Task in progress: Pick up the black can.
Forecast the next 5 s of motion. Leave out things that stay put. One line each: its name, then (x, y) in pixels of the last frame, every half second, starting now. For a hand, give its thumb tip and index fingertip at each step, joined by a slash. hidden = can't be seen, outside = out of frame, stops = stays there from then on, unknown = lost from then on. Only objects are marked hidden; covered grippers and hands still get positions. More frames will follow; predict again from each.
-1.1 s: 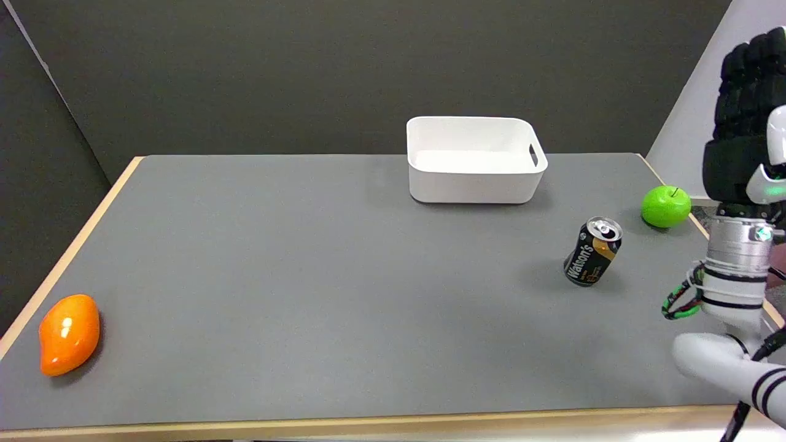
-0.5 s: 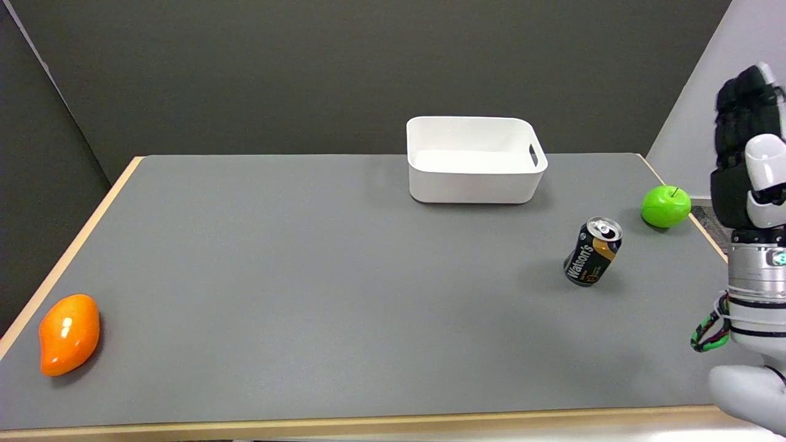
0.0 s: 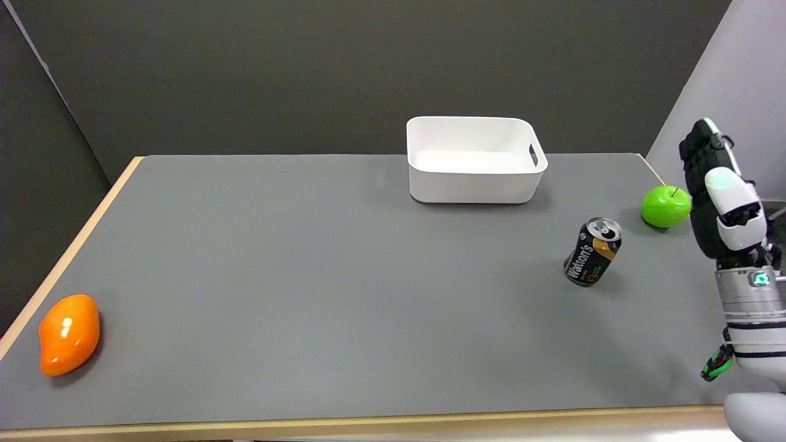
black and white robot hand: (716, 173)/(705, 122) (686, 193)/(671, 153) (663, 200)/(649, 175) (643, 210)/(632, 191) (615, 215)/(612, 195) (591, 217)/(593, 195) (588, 215)/(591, 193) (592, 213)/(597, 190) (600, 212)/(597, 186) (586, 224)/(586, 190) (569, 237)/(575, 200)

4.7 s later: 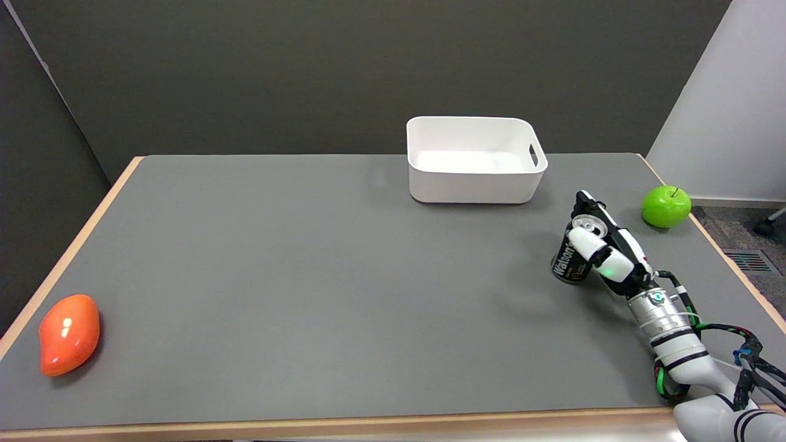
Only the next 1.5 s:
black soda can: (578, 249) (578, 248) (582, 240) (577, 195)
black and white robot hand: (574, 233)/(581, 194) (567, 240)/(570, 204) (564, 232)/(574, 210) (556, 187)/(571, 167)

